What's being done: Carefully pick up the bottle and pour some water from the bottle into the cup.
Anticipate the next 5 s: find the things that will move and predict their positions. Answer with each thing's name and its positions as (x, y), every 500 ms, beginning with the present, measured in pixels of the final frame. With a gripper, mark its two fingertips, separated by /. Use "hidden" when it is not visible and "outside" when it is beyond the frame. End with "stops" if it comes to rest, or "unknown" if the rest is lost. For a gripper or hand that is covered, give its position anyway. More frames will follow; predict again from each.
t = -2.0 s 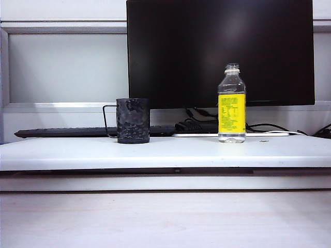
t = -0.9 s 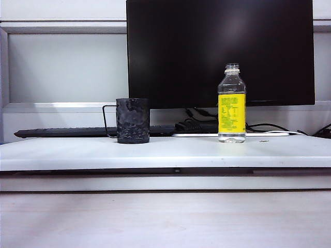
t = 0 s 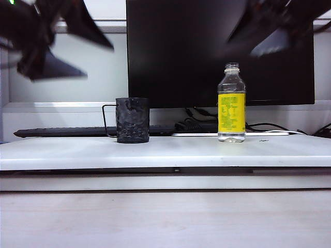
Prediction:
clear bottle with yellow label: (232, 105) (232, 105) (232, 105) (232, 105) (232, 105) (233, 104) (230, 87) (220, 59) (202, 63) (184, 73) (169, 95)
robot's left gripper: (86, 75)/(113, 47) (82, 77)/(111, 57) (83, 86)/(112, 67) (81, 93)/(111, 75) (81, 98)/(111, 80) (81, 98)/(111, 81) (81, 98)/(111, 81) (81, 98)/(111, 81) (80, 100)/(110, 84) (83, 77)/(112, 62) (90, 70)/(117, 52)
robot's right gripper: (225, 43)/(250, 54) (229, 82)/(256, 84) (226, 114)/(252, 112) (220, 108)/(246, 105) (218, 115)/(245, 114) (227, 114)/(236, 114) (223, 82)/(237, 82) (207, 72)/(219, 70) (200, 73)/(210, 66) (179, 86)/(186, 77) (172, 106)/(176, 94)

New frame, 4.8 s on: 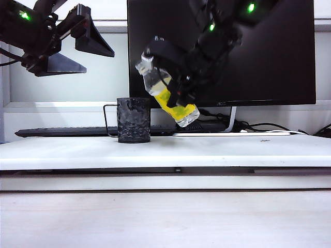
clear bottle with yellow label: (168, 95) (172, 94) (168, 94) (162, 94) (162, 88) (161, 81) (160, 79) stops
dark textured cup with handle: (131, 120) (131, 120) (128, 120) (123, 120) stops
robot's left gripper: (87, 70)/(115, 54) (92, 73)/(119, 53) (94, 76)/(120, 54) (95, 77)/(120, 54) (95, 78)/(120, 55) (96, 78)/(121, 54) (97, 80)/(121, 56) stops
robot's right gripper: (169, 106)/(174, 95) (173, 102)/(175, 89) (171, 93)/(172, 80) (166, 101)/(164, 89) (167, 91)/(165, 79) (168, 87)/(165, 76) (166, 85)/(164, 73) (166, 84)/(163, 72) stops

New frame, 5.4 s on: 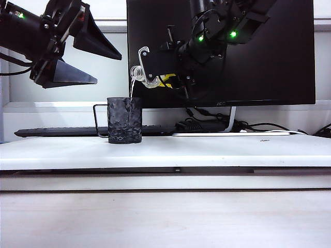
clear bottle with yellow label: (159, 77) (159, 77) (158, 76) (156, 71) (180, 36) (201, 8) hidden (281, 39) (263, 89) (266, 104) (263, 104)
robot's left gripper: (97, 82)/(121, 57) (98, 81)/(122, 56) (98, 81)/(122, 56) (98, 81)/(122, 56) (97, 80)/(122, 56) outside outside outside (70, 44)/(72, 44) stops
robot's right gripper: (163, 83)/(160, 71) (163, 83)/(160, 71) (162, 83)/(160, 71) (160, 82)/(161, 70) (168, 47)/(177, 41) outside outside (264, 55)/(277, 53) (258, 95)/(269, 93) (260, 115)/(271, 114) (257, 115)/(271, 114)

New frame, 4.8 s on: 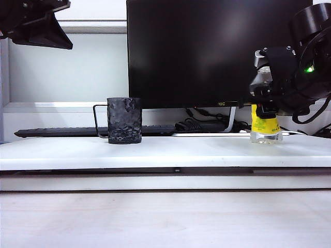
robot's left gripper: (70, 46)/(72, 46) (70, 46)/(72, 46) (55, 21)/(68, 17) outside outside outside outside outside outside outside outside
robot's right gripper: (259, 116)/(271, 115) (249, 121)/(278, 119) (251, 73)/(290, 68) outside outside outside outside outside outside outside outside

